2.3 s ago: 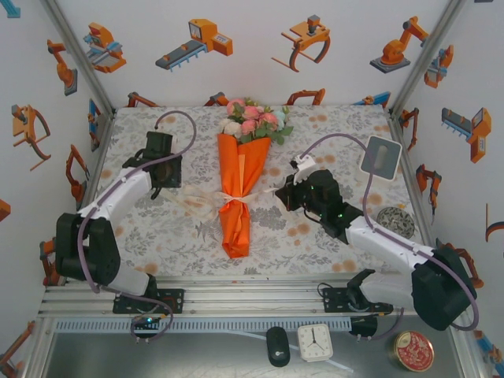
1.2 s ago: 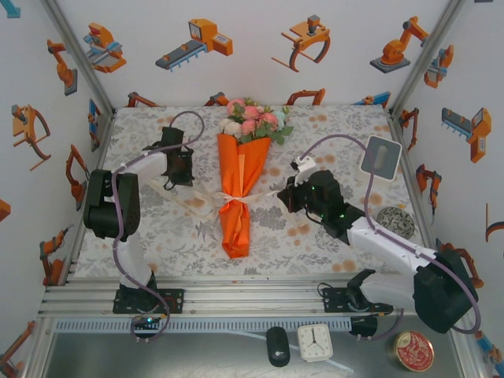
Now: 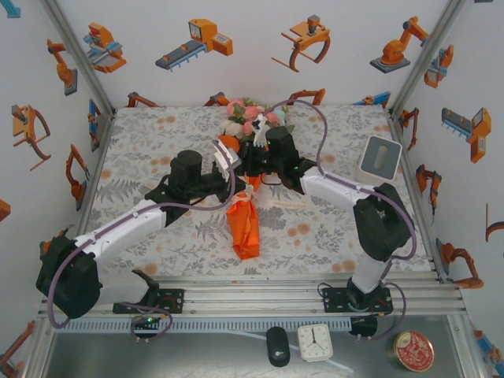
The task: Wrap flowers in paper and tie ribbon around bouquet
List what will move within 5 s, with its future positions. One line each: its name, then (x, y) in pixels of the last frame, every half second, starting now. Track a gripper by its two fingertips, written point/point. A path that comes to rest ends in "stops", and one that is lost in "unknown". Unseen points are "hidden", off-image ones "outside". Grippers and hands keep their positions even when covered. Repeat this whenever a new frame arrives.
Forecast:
cream ribbon: (246, 198) (244, 198) (240, 197) (236, 196) (235, 197) (236, 197) (239, 196) (247, 198) (243, 200) (239, 202) (239, 204)
robot's left gripper: (246, 186)/(246, 186) (243, 183)/(243, 183) (243, 179)/(243, 179) (214, 156)/(226, 160) (214, 177)/(224, 185) (220, 176)/(220, 176) (223, 199)/(223, 199) (262, 220)/(265, 215) (235, 196)/(246, 191) (235, 185)/(244, 178) (244, 191)/(246, 189)
robot's right gripper: (227, 169)/(232, 170) (260, 171)/(267, 170) (245, 187)/(250, 184) (248, 184)/(248, 184) (248, 186)/(248, 186) (251, 190)/(251, 190) (255, 185)/(255, 185) (254, 185)/(254, 185) (255, 187)/(255, 187) (248, 196)/(248, 196) (243, 197)/(243, 197)

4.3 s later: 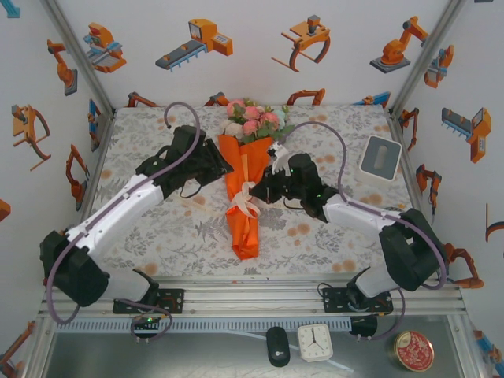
robot's left gripper: (222, 175)/(231, 170) (240, 192)/(249, 185) (241, 192)/(241, 192) (239, 192)/(239, 192) (235, 188)/(235, 188) (235, 188)/(235, 188) (235, 188)/(235, 188) (215, 181)/(215, 181) (213, 182)/(213, 182) (231, 183)/(231, 183) (202, 173)/(207, 172)
robot's right gripper: (251, 193)/(251, 193) (244, 197)/(244, 197) (243, 198)/(249, 195) (246, 219)/(258, 218) (244, 214)/(258, 214) (241, 211)/(257, 213) (246, 217)/(260, 219) (247, 235)/(261, 234) (260, 236)/(260, 236) (245, 203)/(245, 203) (244, 217)/(244, 217)

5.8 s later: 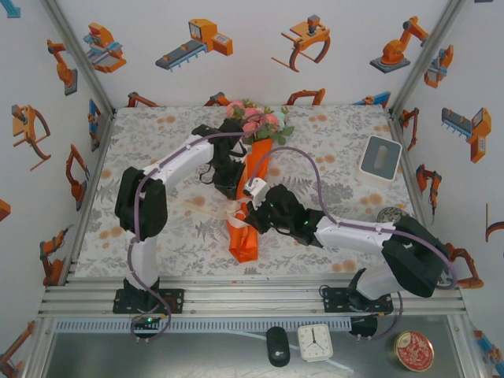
robot's left gripper: (231, 199)/(234, 199) (227, 213)/(232, 213) (222, 198)/(231, 198) (240, 204)/(243, 204) (241, 206)/(241, 206) (235, 195)/(235, 195) (233, 186)/(233, 186) (228, 196)/(233, 198) (234, 202)/(238, 203) (244, 192)/(244, 192) (234, 189)/(238, 188)
robot's right gripper: (246, 221)/(246, 221) (247, 224)/(247, 224) (245, 235)/(246, 233) (246, 236)/(247, 234) (244, 238)/(249, 231) (249, 215)/(261, 208) (233, 216)/(245, 215) (246, 213)/(254, 212) (259, 211)/(267, 211) (255, 213)/(263, 212) (254, 213)/(263, 212)

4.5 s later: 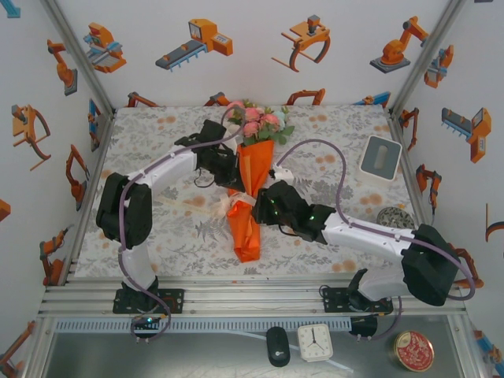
robot's left gripper: (244, 191)/(244, 191) (233, 189)/(237, 189) (236, 189)/(242, 192) (234, 191)/(241, 195) (235, 191)/(239, 194) (236, 194)/(236, 194) (234, 190)/(234, 190) (235, 189)/(235, 189) (234, 189)/(234, 189) (232, 189)/(232, 189) (228, 188)/(228, 188)
robot's right gripper: (255, 213)/(263, 212) (254, 213)/(263, 212) (253, 214)/(262, 213) (252, 215)/(261, 214) (252, 215)/(261, 214) (250, 214)/(259, 214) (214, 212)/(218, 214) (210, 209)/(218, 209) (216, 209)/(221, 208) (214, 205)/(218, 205) (211, 205)/(216, 204)

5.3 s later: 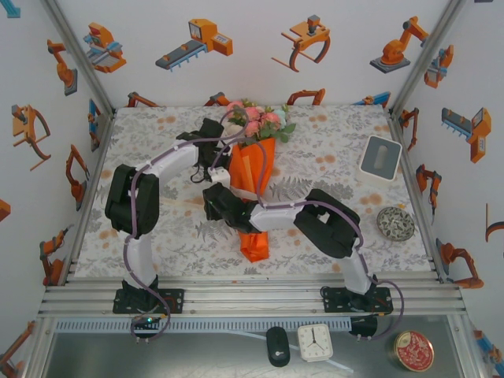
robot's left gripper: (228, 188)/(228, 188) (227, 188)/(227, 188) (228, 189)/(228, 189) (229, 192)/(229, 192) (232, 194)/(232, 194) (236, 190)/(236, 190) (239, 192)/(239, 192) (241, 189)/(241, 189) (241, 191)/(241, 191) stops
robot's right gripper: (208, 208)/(213, 207) (208, 210)/(213, 208) (210, 211)/(211, 211) (216, 218)/(216, 218) (227, 216)/(227, 216) (248, 200)/(248, 200) (246, 186)/(246, 186) (249, 195)/(250, 194) (246, 196)/(252, 193) (241, 189)/(245, 187) (241, 186)/(241, 186)

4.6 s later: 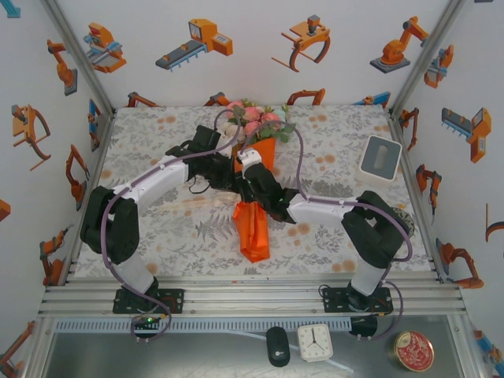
robot's left gripper: (239, 192)/(239, 192) (233, 191)/(237, 192) (231, 172)/(232, 172) (236, 188)/(237, 188) (238, 185)/(239, 184) (238, 186)/(241, 186) (239, 194)/(243, 194) (240, 193)/(243, 193) (241, 190)/(241, 190) stops
robot's right gripper: (241, 188)/(244, 187) (241, 187)/(241, 187) (242, 189)/(242, 189) (242, 188)/(242, 188) (242, 188)/(242, 188) (243, 189)/(243, 189) (244, 189)/(244, 189) (244, 189)/(244, 189) (245, 191)/(245, 191) (245, 203)/(254, 197) (252, 185)/(256, 186)

